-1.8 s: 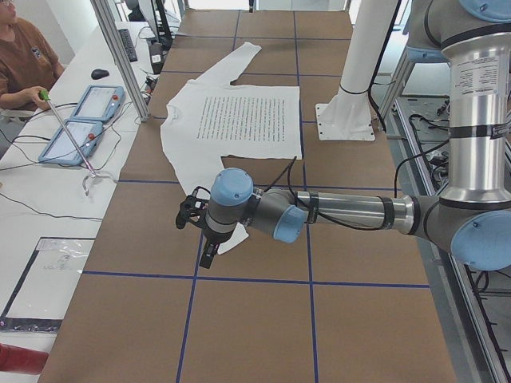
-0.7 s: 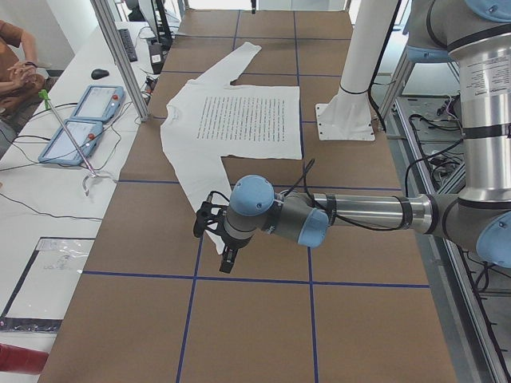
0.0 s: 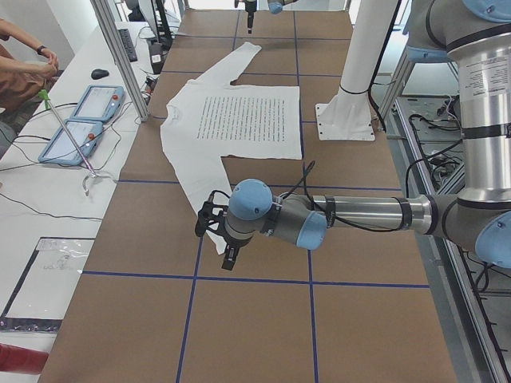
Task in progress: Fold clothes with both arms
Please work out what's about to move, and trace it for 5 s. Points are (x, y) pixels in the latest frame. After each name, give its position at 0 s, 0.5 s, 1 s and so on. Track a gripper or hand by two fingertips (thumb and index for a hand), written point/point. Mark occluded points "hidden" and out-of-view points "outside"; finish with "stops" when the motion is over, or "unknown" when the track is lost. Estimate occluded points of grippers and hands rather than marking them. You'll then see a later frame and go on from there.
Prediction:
black handheld controller: (137, 15) (137, 15) (137, 15) (132, 16) (97, 28) (63, 40) (45, 51) (38, 62) (30, 72) (14, 60) hidden
hand on the left: (52, 66)/(57, 70) (66, 54)/(71, 57) (79, 45)/(83, 49) (82, 46)/(87, 50) (68, 46)/(74, 50) (53, 46)/(60, 50) (44, 52)/(51, 56) (38, 64)/(45, 67) (32, 75)/(40, 78) (36, 87)/(42, 91) (38, 91)/(44, 96)
hand on the right: (52, 61)/(56, 68) (85, 38)/(90, 42) (116, 20)/(123, 21) (132, 16)/(140, 17) (94, 30)/(100, 32) (55, 43)/(61, 47) (34, 53)/(41, 57) (26, 61)/(33, 63) (17, 68)/(25, 69) (15, 57)/(23, 60) (15, 46)/(24, 49)
robot's left gripper: (227, 262)/(235, 233) (226, 259)/(235, 231) (225, 257)/(234, 229) (224, 256)/(234, 228) (224, 256)/(234, 228) (224, 255)/(234, 228) (225, 253)/(235, 226) (226, 253)/(236, 225) (227, 254)/(238, 226) (229, 254)/(239, 226) (230, 248)/(239, 221)
robot's right gripper: (249, 36)/(250, 30) (247, 43)/(250, 37) (247, 46)/(250, 40) (247, 47)/(250, 42) (249, 46)/(249, 46) (245, 44)/(245, 44) (231, 57)/(231, 57) (218, 87)/(218, 87) (221, 118)/(221, 118) (225, 130)/(225, 130) (226, 133)/(229, 132)

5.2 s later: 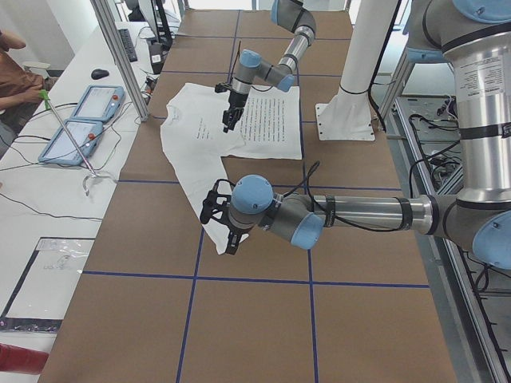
white long-sleeved shirt: (224, 140) (224, 140) (224, 140) (224, 140) (224, 140) (224, 140) (224, 139) (224, 137) (225, 133) (226, 129) (229, 123)
black handheld controller: hidden hidden hidden hidden (16, 62) (26, 72) (28, 74) (25, 70) (23, 68) (29, 58) (65, 27)
hand on the left: (38, 91)/(44, 96) (38, 90)/(45, 95) (39, 90)/(45, 94) (39, 86)/(45, 91) (37, 79)/(43, 83) (28, 75)/(39, 79) (22, 74)/(35, 78) (21, 72)/(34, 76) (22, 67)/(34, 72) (30, 63)/(40, 69) (59, 64)/(66, 69)
hand on the right: (16, 41)/(25, 45) (15, 37)/(24, 40) (14, 32)/(23, 35) (13, 35)/(22, 38) (11, 47)/(21, 51) (15, 58)/(22, 63) (22, 63)/(29, 67) (24, 63)/(32, 66) (20, 62)/(28, 65) (25, 55)/(32, 57) (63, 27)/(70, 28)
robot's left gripper: (231, 242)/(239, 215) (234, 234)/(238, 210) (228, 246)/(231, 224) (224, 250)/(226, 230) (222, 253)/(224, 235) (224, 255)/(225, 240) (224, 252)/(225, 243) (223, 238)/(223, 238) (218, 188)/(218, 188) (227, 116)/(227, 116) (231, 79)/(231, 79)
robot's right gripper: (224, 132)/(232, 129) (226, 111)/(236, 109) (229, 95)/(239, 95) (230, 94)/(240, 93) (230, 94)/(240, 93) (232, 91)/(241, 91) (233, 79)/(243, 79) (234, 73)/(243, 72) (237, 63)/(244, 61) (238, 48)/(243, 43) (243, 37)/(246, 31)

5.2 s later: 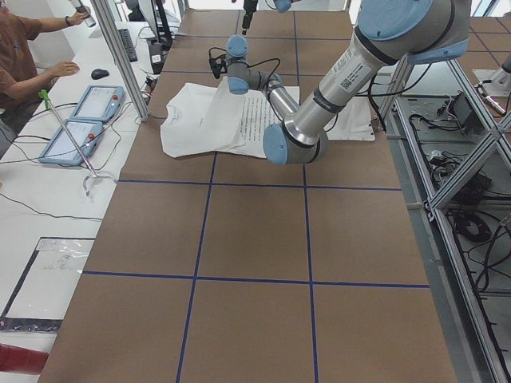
black handheld controller: (82, 12) (115, 12) (137, 13) stops
hand on the left: (73, 64)/(79, 69) (74, 64)/(80, 68) (74, 64)/(81, 67) (74, 64)/(81, 67) (74, 64)/(81, 67) (66, 72)/(71, 75) (54, 82)/(59, 86) (42, 93)/(47, 97) stops
hand on the right: (81, 14)/(88, 14) (114, 11)/(122, 11) (137, 9)/(145, 9) (138, 8)/(146, 8) (139, 7)/(146, 7) outside outside outside outside outside outside
robot's left gripper: (231, 75)/(231, 75) (234, 75)/(234, 75) (237, 76)/(236, 72) (248, 91)/(245, 78) (254, 107)/(252, 93) (253, 113)/(251, 99) stops
robot's right gripper: (244, 36)/(247, 30) (244, 36)/(247, 30) (244, 36)/(248, 30) (249, 46)/(254, 43) (265, 69)/(271, 67) (280, 81)/(288, 78) (287, 87)/(295, 83) (289, 90)/(297, 86) (291, 91)/(298, 87) (294, 91)/(296, 90) (297, 91)/(297, 91)

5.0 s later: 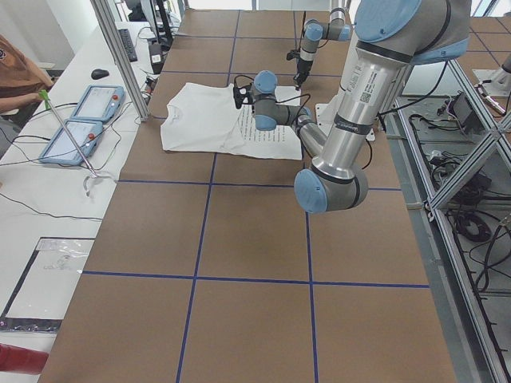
white long-sleeved shirt: (232, 120) (232, 120) (232, 120) (232, 120) (232, 120) (232, 120) (232, 120) (236, 118) (240, 116) (241, 115) (231, 115)
hand on the left: (42, 93)/(46, 97) (42, 93)/(46, 97) (42, 93)/(46, 97) (43, 92)/(48, 96) (47, 89)/(51, 94) (50, 86)/(54, 91) stops
robot's left gripper: (253, 113)/(250, 98) (253, 115)/(250, 100) (271, 133)/(266, 120) (293, 152)/(288, 141) (299, 158)/(294, 147) (299, 160)/(294, 151) (298, 154)/(298, 154) (302, 146)/(302, 146) (310, 132)/(310, 131) (299, 115)/(299, 115) (256, 108)/(256, 108)
robot's right gripper: (296, 91)/(297, 91) (296, 89)/(297, 89) (296, 86)/(296, 86) (296, 86)/(296, 86) (296, 86)/(296, 86) (296, 86)/(296, 86) (296, 86)/(296, 86) (297, 83)/(298, 83) (308, 72)/(308, 72) (298, 61)/(298, 61) (267, 61)/(268, 61)

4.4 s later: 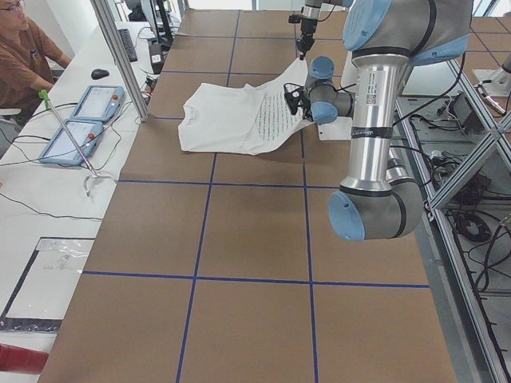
white long-sleeved shirt: (244, 115) (233, 115) (225, 115) (223, 115) (220, 114) (219, 115) (218, 117) stops
robot's left gripper: (306, 120)/(306, 120) (266, 108)/(266, 108) (226, 115)/(226, 115) (200, 128)/(200, 128) (189, 138)/(189, 138) (188, 142)/(188, 142) (187, 144)/(187, 144) (181, 154)/(180, 149) (181, 157)/(180, 148) stops
robot's right gripper: (303, 62)/(303, 62) (275, 61)/(275, 60) (244, 61)/(245, 61) (221, 68)/(222, 67) (209, 76)/(209, 76) (206, 80)/(207, 79) (206, 80)/(206, 80) (201, 80)/(207, 77) (222, 78)/(230, 75) (238, 87)/(247, 85) (244, 89)/(253, 86)

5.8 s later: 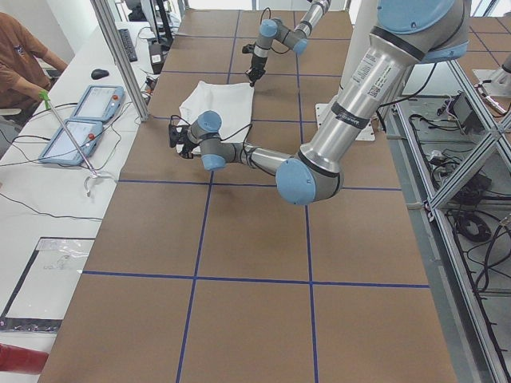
white long-sleeved shirt: (216, 119) (243, 111) (269, 103) (278, 101) (280, 102) (282, 103) (269, 109) (248, 117) (239, 121) stops
robot's left gripper: (181, 154)/(180, 144) (193, 143)/(191, 133) (240, 137)/(236, 125) (272, 140)/(265, 127) (281, 136)/(274, 124) (275, 135)/(272, 131) (250, 133)/(249, 132) (204, 130)/(203, 129) (188, 132)/(185, 122) (193, 131)/(191, 119) (198, 133)/(195, 120)
robot's right gripper: (252, 87)/(252, 87) (277, 79)/(278, 79) (316, 80)/(316, 80) (329, 81)/(330, 81) (318, 81)/(326, 74) (309, 78)/(319, 72) (305, 77)/(316, 71) (298, 75)/(309, 70) (278, 73)/(290, 71) (268, 83)/(279, 80) (275, 97)/(284, 93)

